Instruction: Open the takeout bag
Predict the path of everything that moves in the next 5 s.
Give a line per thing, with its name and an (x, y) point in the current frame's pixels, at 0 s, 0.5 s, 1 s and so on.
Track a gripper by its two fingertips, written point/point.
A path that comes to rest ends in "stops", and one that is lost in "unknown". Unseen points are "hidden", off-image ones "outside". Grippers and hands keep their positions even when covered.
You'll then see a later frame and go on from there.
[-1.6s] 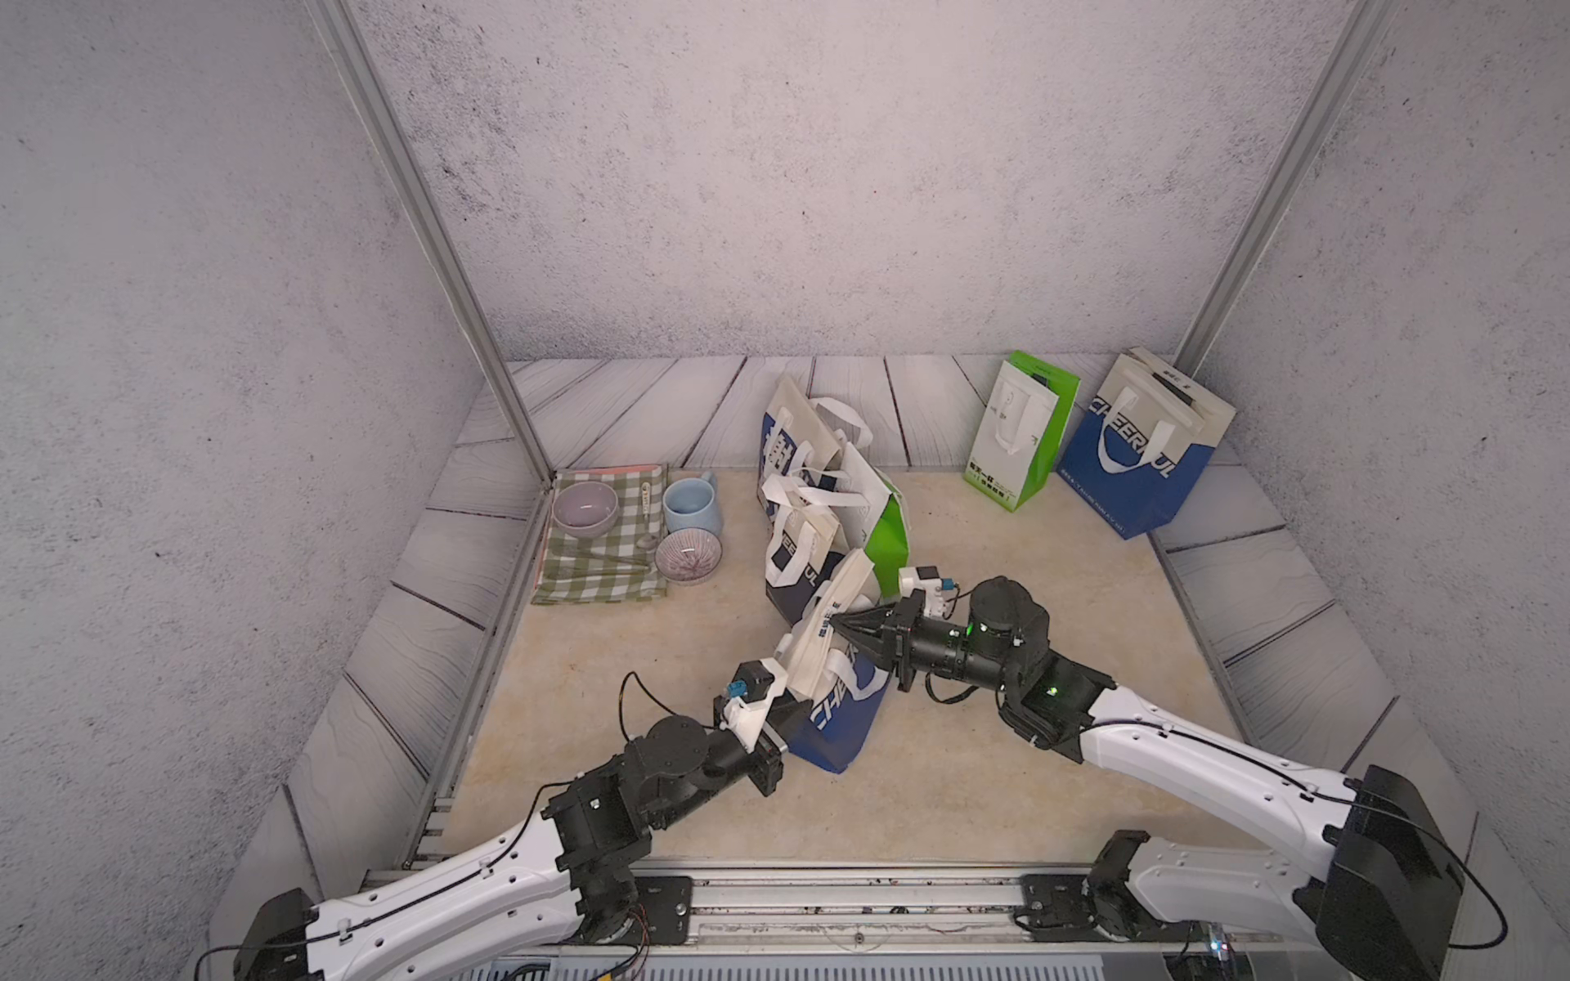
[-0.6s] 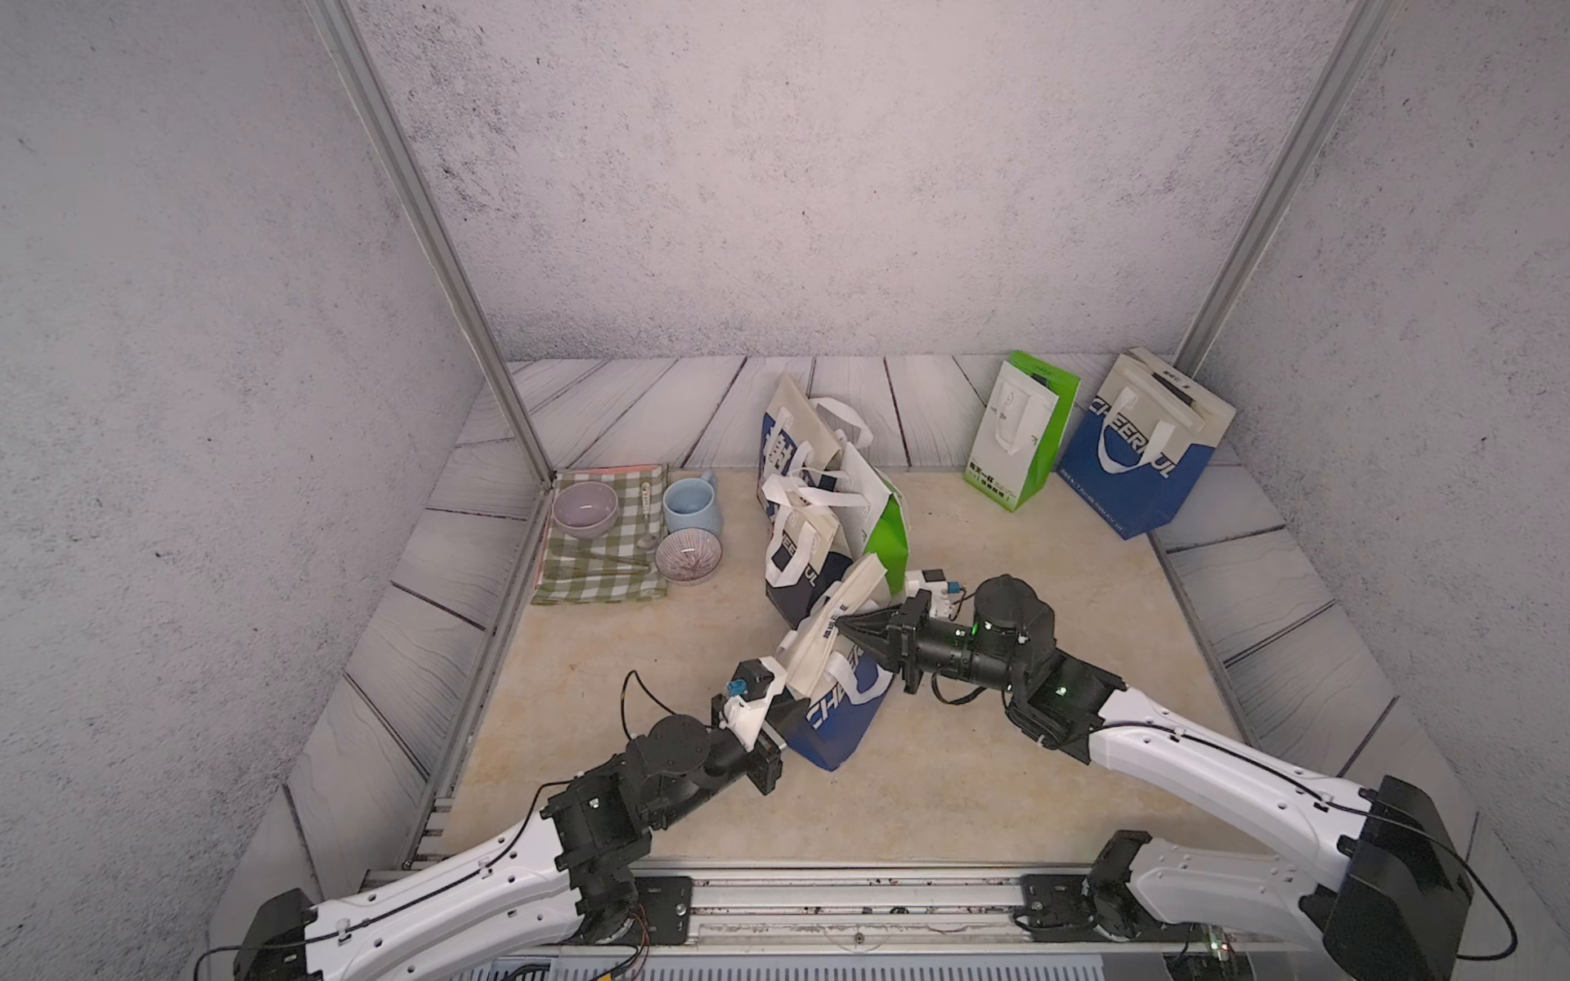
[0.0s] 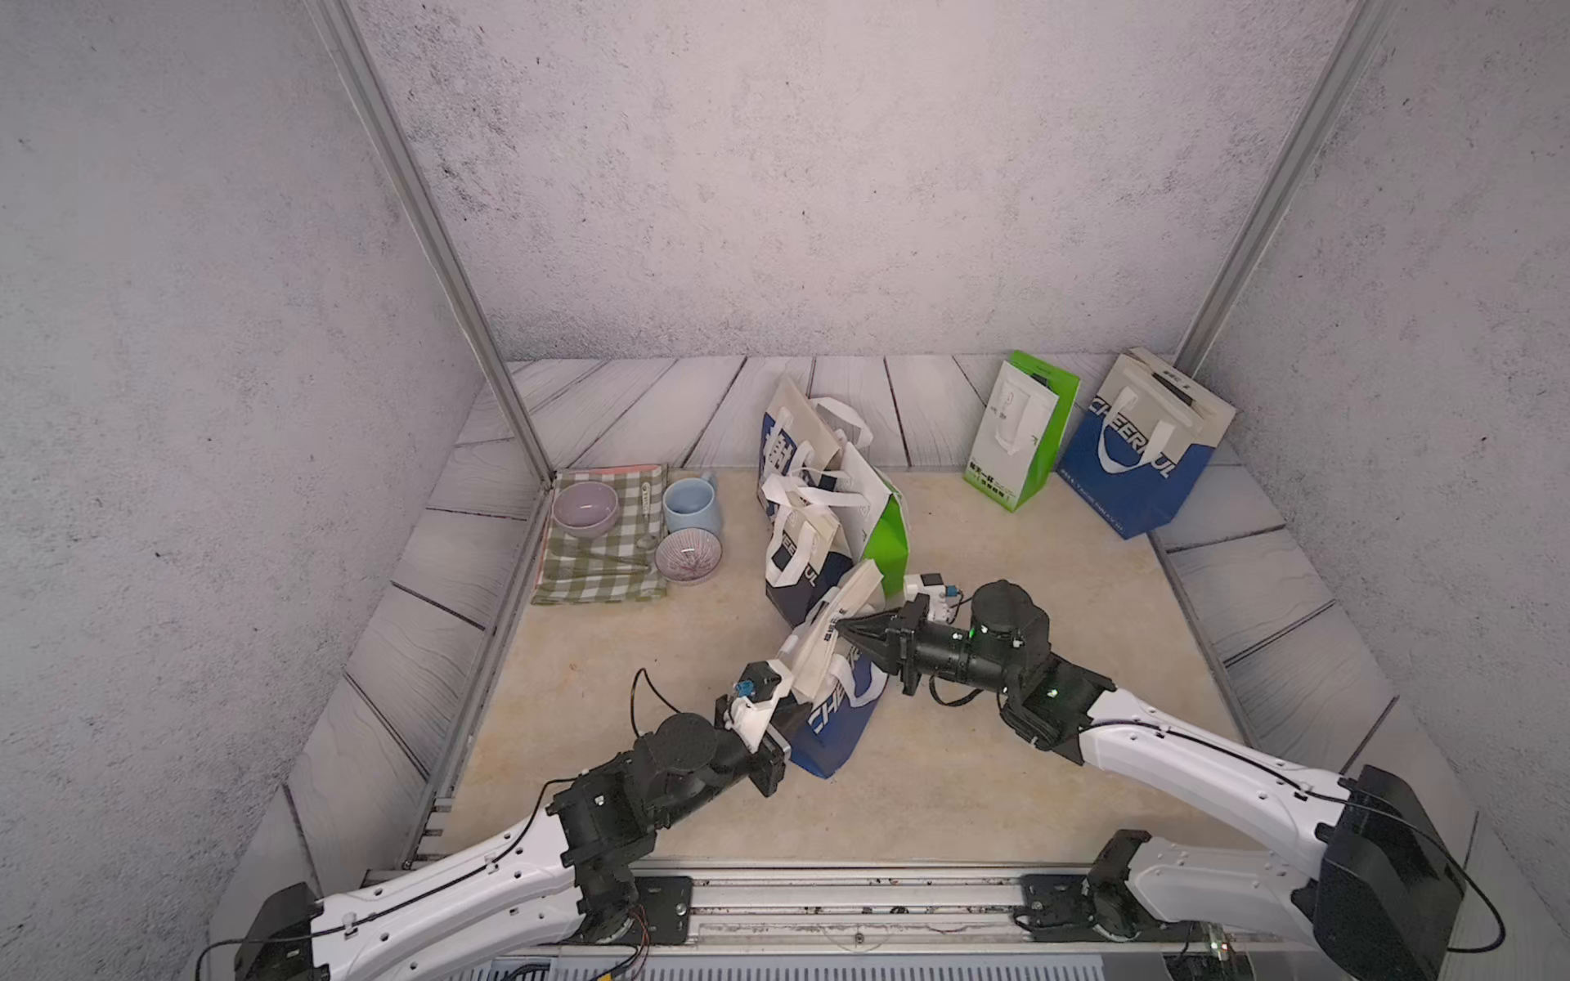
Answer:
robot's right gripper: (838, 623)/(838, 624) (833, 610)/(833, 625) (825, 618)/(826, 629) (823, 627)/(823, 628) (831, 626)/(831, 626) (835, 624)/(835, 625) (837, 620)/(837, 620) (840, 603)/(840, 603) (844, 608)/(843, 627) (854, 598)/(853, 619) (853, 587)/(851, 606)

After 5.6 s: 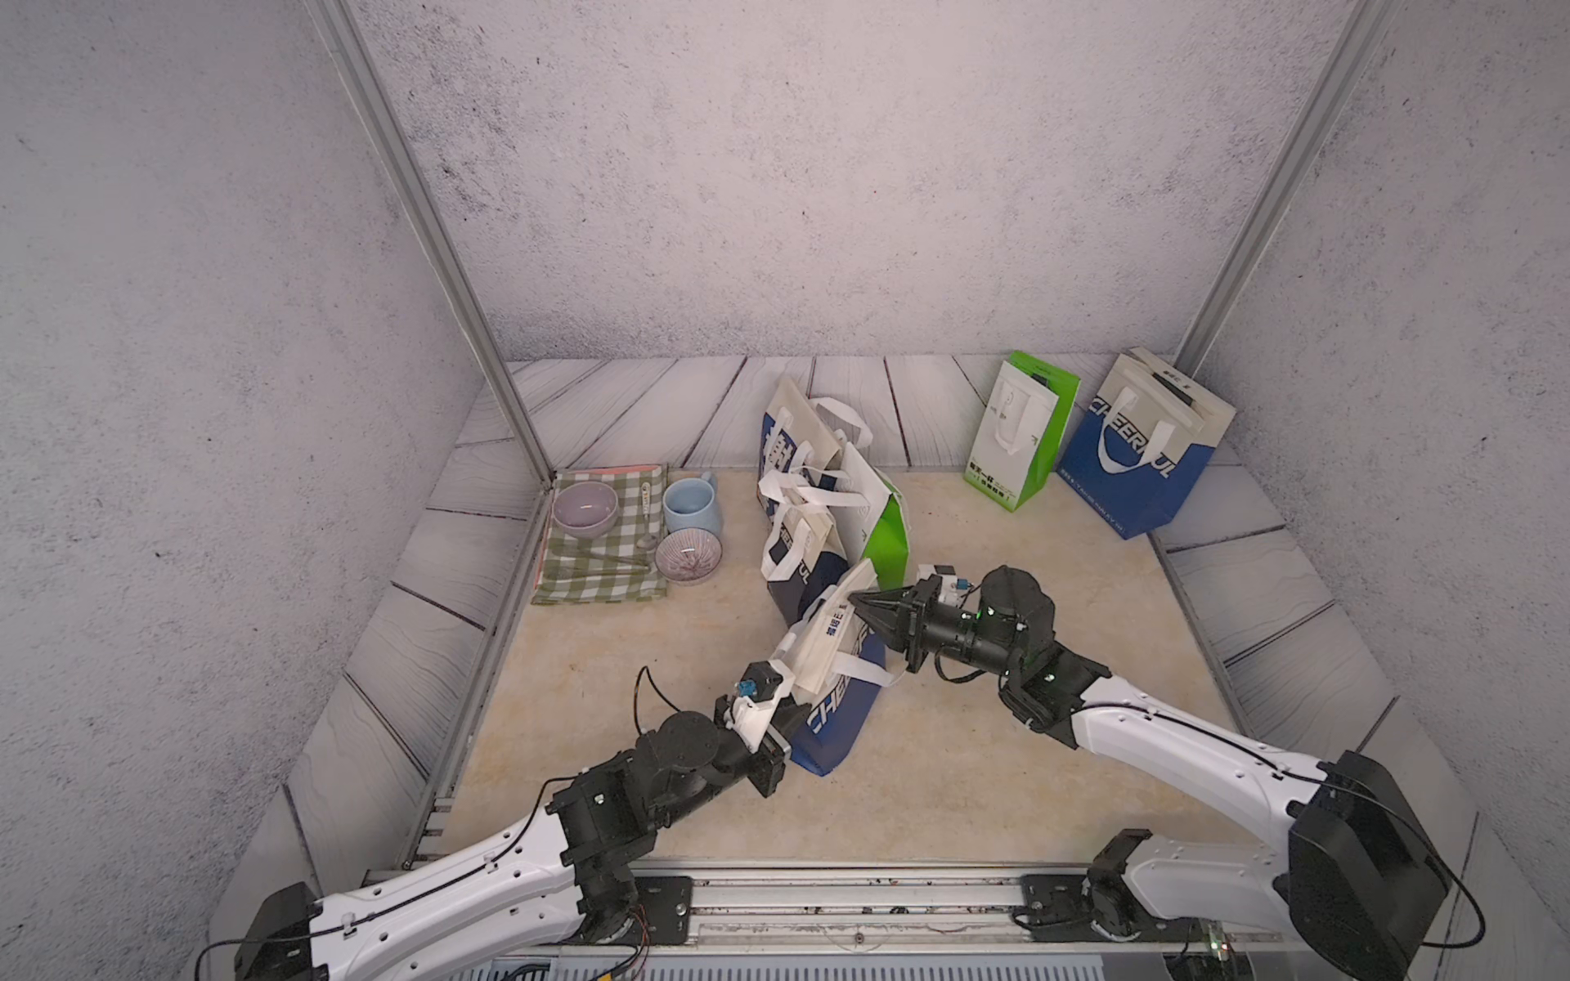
blue and cream takeout bag: (832, 672) (832, 670) (840, 665) (847, 671) (841, 670) (831, 670) (823, 671) (822, 674) (844, 666) (901, 644) (974, 606)
robot's left gripper: (808, 707)/(809, 708) (808, 706)/(809, 708) (807, 706)/(809, 707) (807, 708)/(808, 709) (807, 712)/(808, 713) (801, 714)/(802, 715) (785, 715)/(787, 716) (783, 716)/(785, 717) (771, 709)/(781, 718) (737, 697)/(757, 715) (725, 710)/(744, 728)
robot's right gripper: (851, 596)/(851, 601) (852, 598)/(852, 599) (855, 589)/(855, 590) (859, 588)/(859, 588) (858, 561)/(865, 575) (907, 589)/(941, 563) (886, 647)/(913, 599) (864, 647)/(880, 599) (865, 630)/(865, 629) (925, 621)/(925, 621) (1052, 596)/(1052, 595)

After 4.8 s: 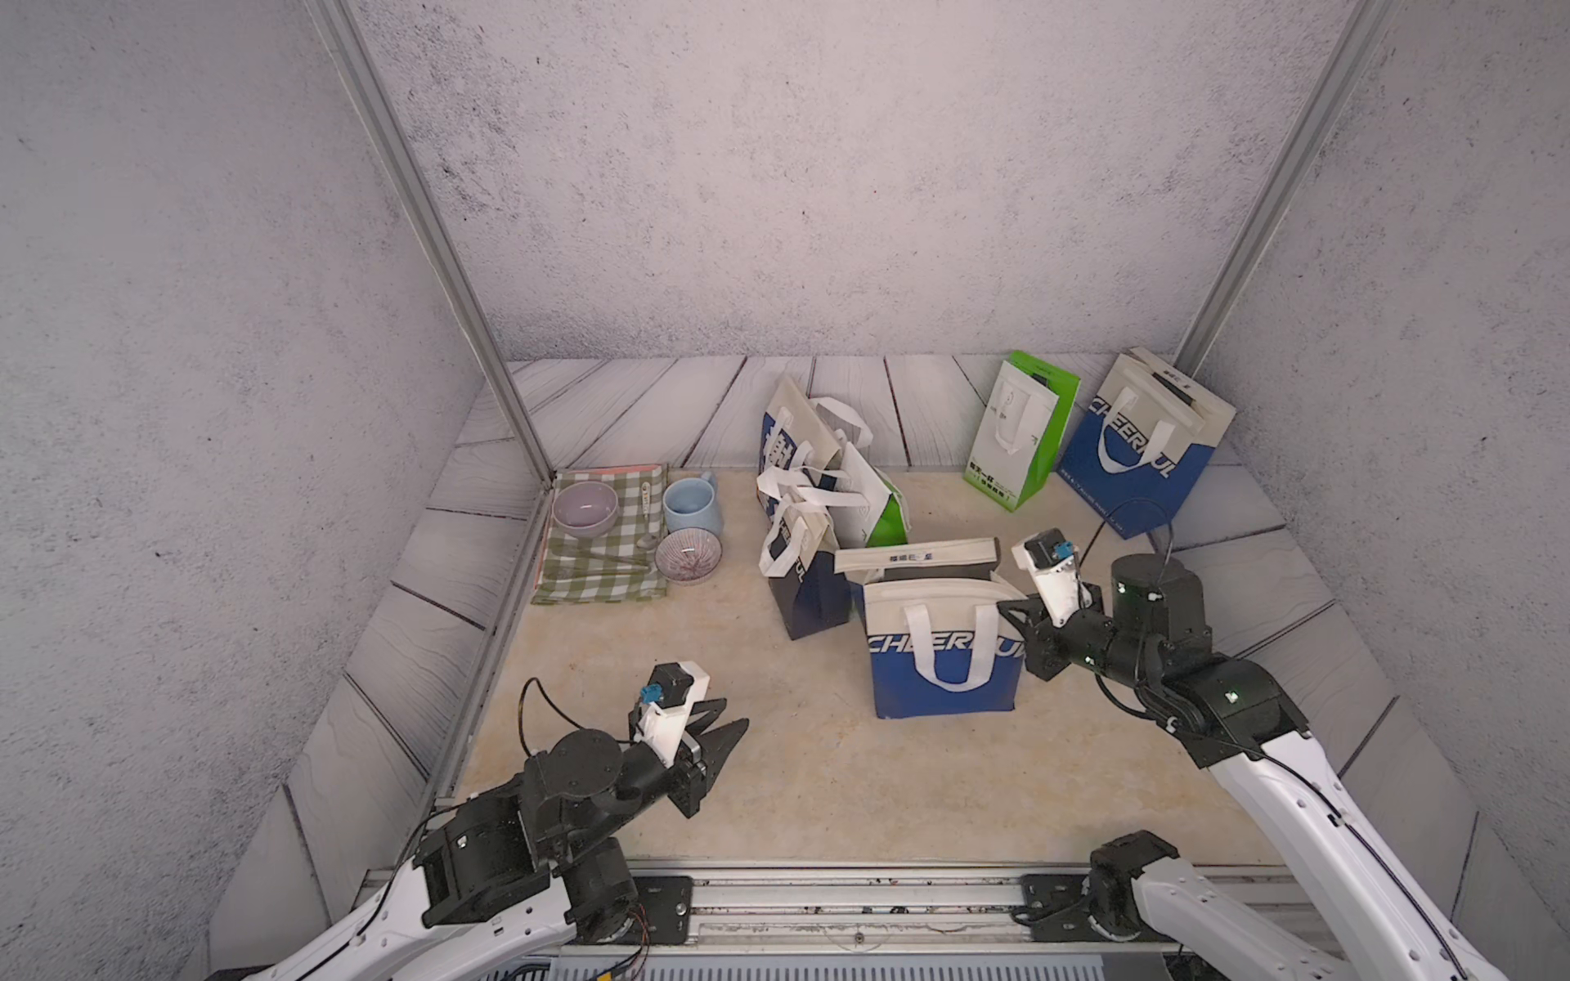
blue and cream takeout bag: (935, 630) (1033, 569) (1117, 520) (1134, 510) stops
small navy and cream takeout bag: (805, 564) (805, 564) (805, 564) (805, 564) (805, 564) (805, 564) (805, 564) (821, 638) (838, 711) stops
robot's left gripper: (727, 705)/(747, 723) (717, 713)/(737, 731) (722, 717)/(739, 735) (722, 718)/(739, 736) (719, 715)/(738, 733) (710, 708)/(733, 727) (708, 707)/(732, 725) (713, 698)/(739, 719) (759, 703)/(787, 727) (786, 714)/(811, 742) (793, 721)/(813, 745)
robot's right gripper: (1000, 605)/(1000, 605) (1101, 551)/(1102, 552) (1183, 508)/(1183, 508) (1172, 491)/(1214, 507) (1032, 537)/(1068, 546) (868, 575)/(899, 558) (822, 551)/(847, 534) (824, 569)/(825, 568) (867, 671)/(867, 671) (856, 684)/(856, 683) (863, 686)/(870, 656)

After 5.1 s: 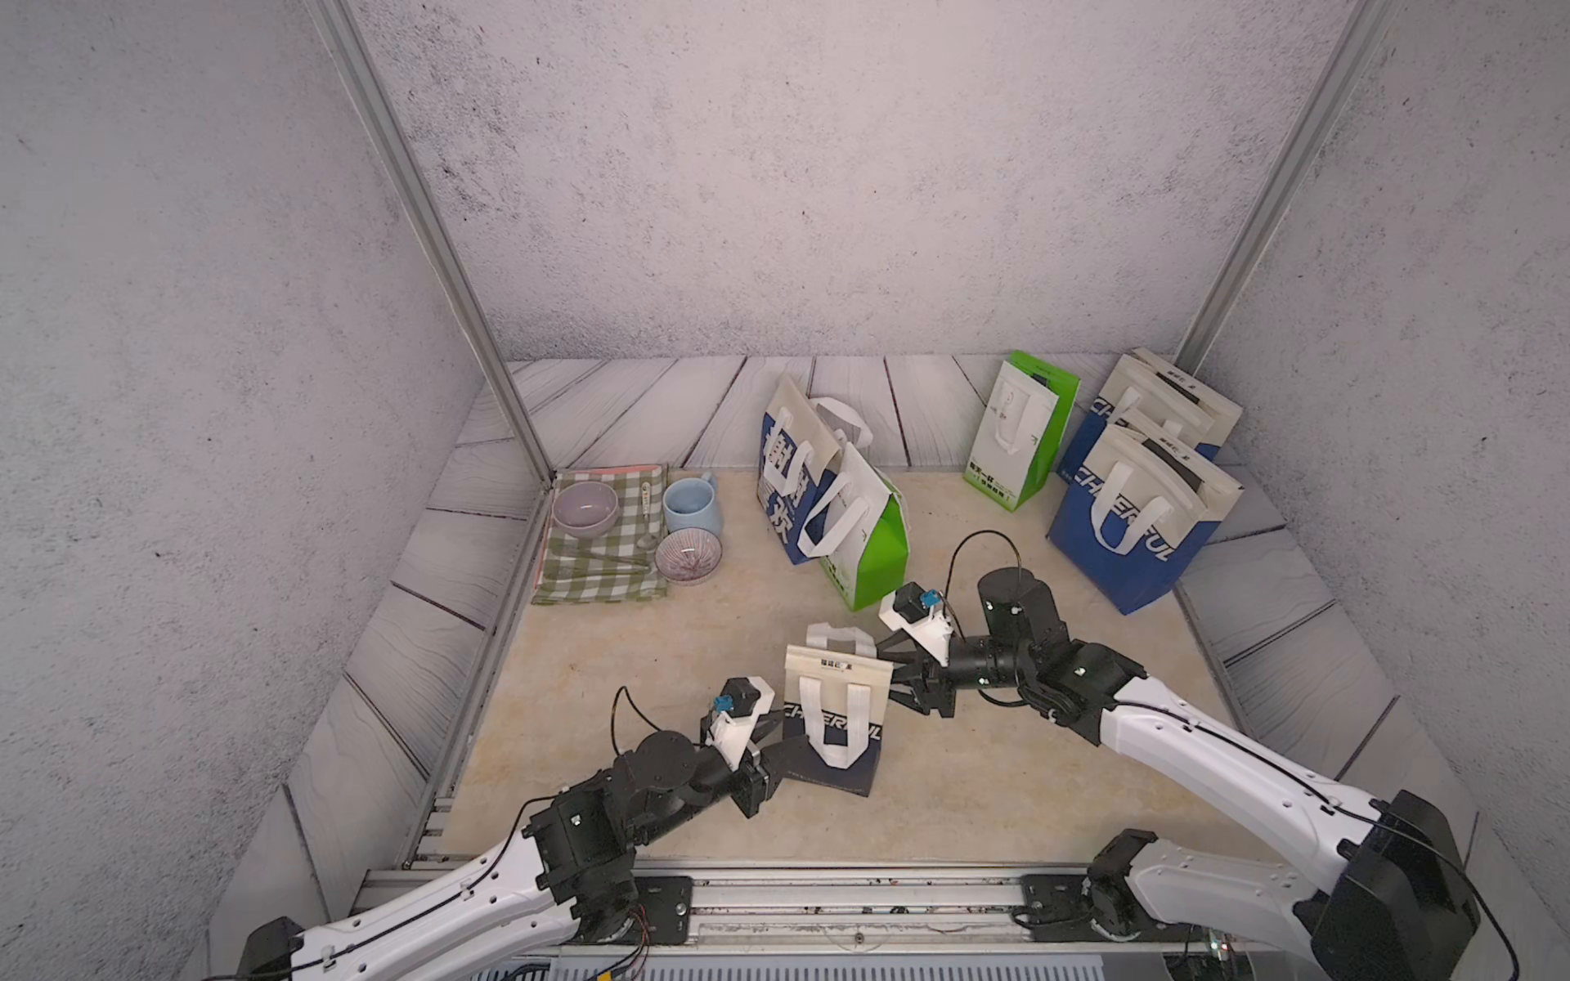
small navy and cream takeout bag: (834, 716) (839, 716) (841, 709) (843, 703) (845, 695) (846, 686) stops
robot's left gripper: (785, 716)/(806, 739) (806, 731)/(823, 753) (823, 745)/(824, 747) (824, 736)/(825, 737) (834, 717)/(836, 718) stops
robot's right gripper: (863, 684)/(870, 656) (860, 682)/(867, 654) (869, 638)/(886, 614) (929, 615)/(944, 614) (865, 630)/(870, 645) (832, 652)/(838, 668) (815, 657)/(822, 671) (816, 652)/(818, 659) (820, 650)/(820, 651) (824, 643)/(825, 643) (831, 638)/(831, 638)

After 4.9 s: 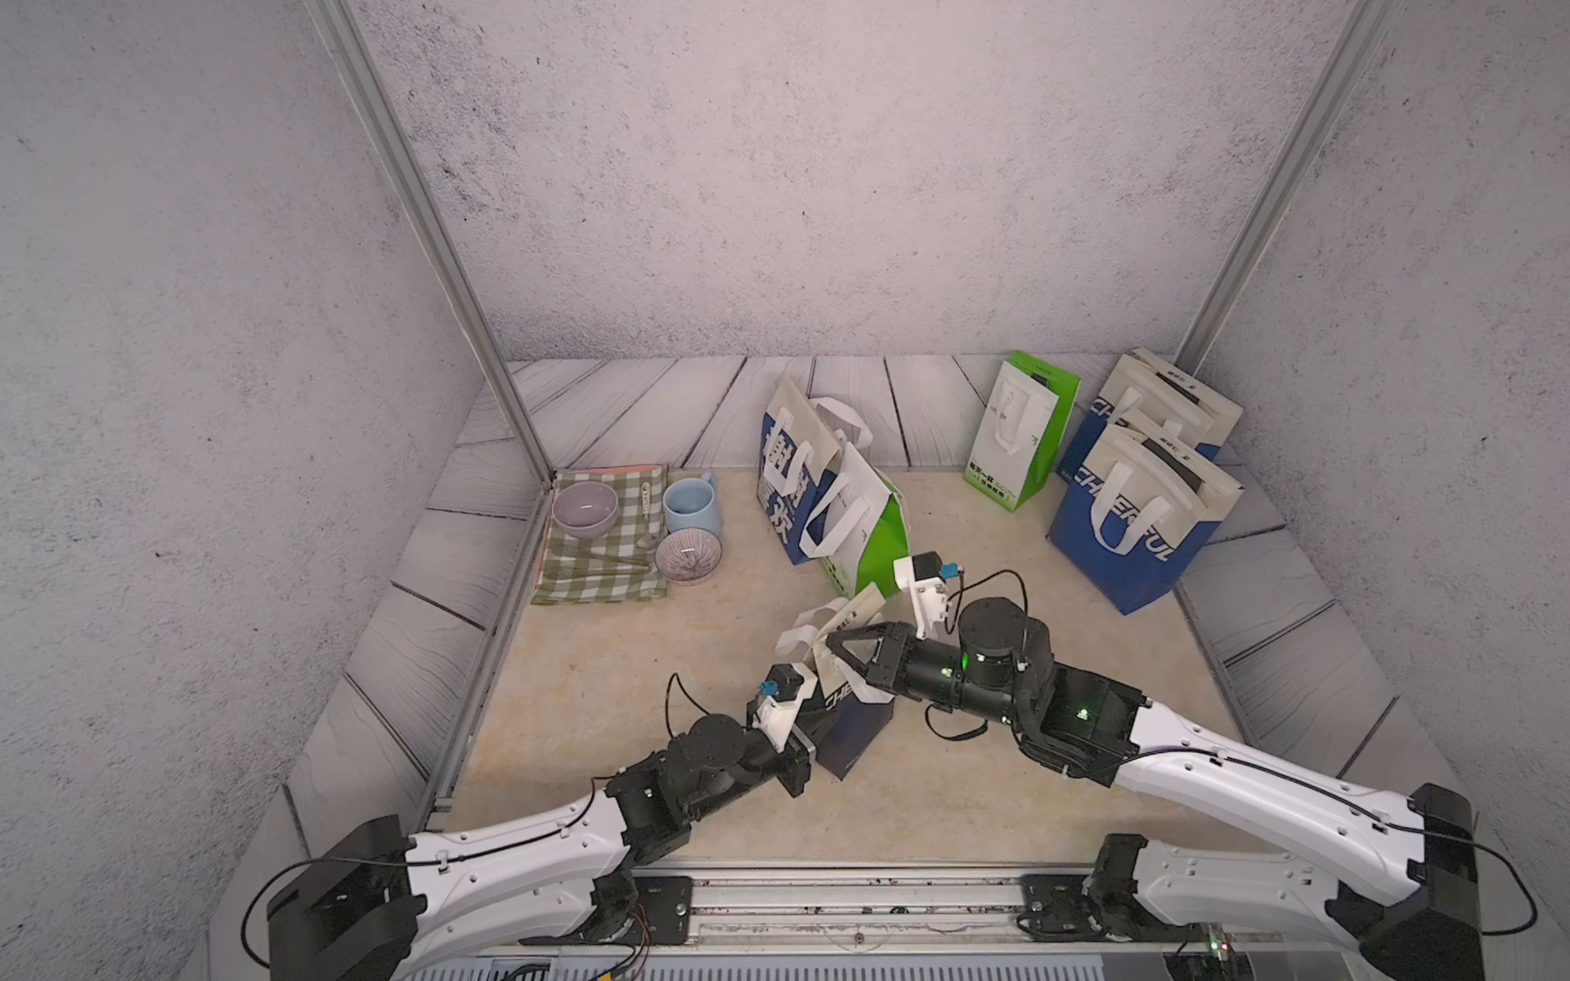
robot's right gripper: (829, 637)/(830, 637) (827, 637)/(828, 637) (818, 631)/(827, 635) (822, 630)/(833, 637) (823, 619)/(834, 629) (809, 616)/(814, 627) (811, 623)/(811, 623) (810, 618)/(810, 619) (811, 603)/(811, 603) (829, 639)/(835, 651) (820, 619)/(827, 631)

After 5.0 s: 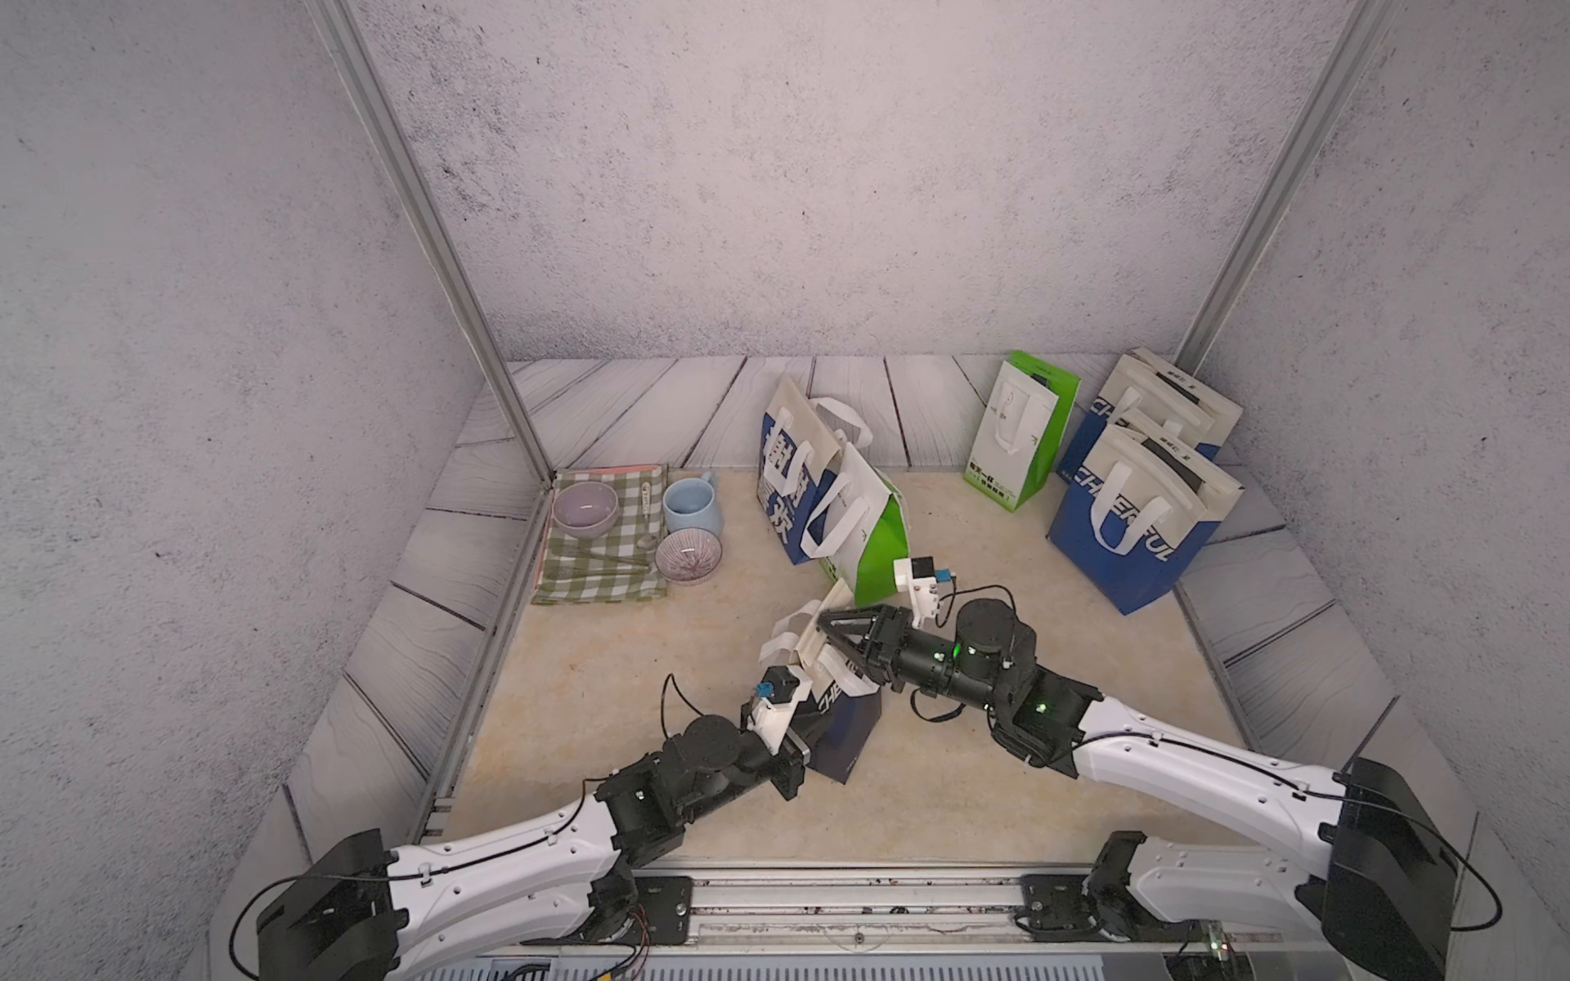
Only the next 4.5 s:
robot's right gripper: (820, 619)/(827, 631) (813, 619)/(817, 629) (813, 618)/(814, 623) (811, 622)/(811, 622) (809, 615)/(809, 615) (798, 557)/(798, 558) (837, 568)/(840, 579) (906, 589)/(936, 572) (874, 650)/(893, 611) (862, 661)/(865, 649)

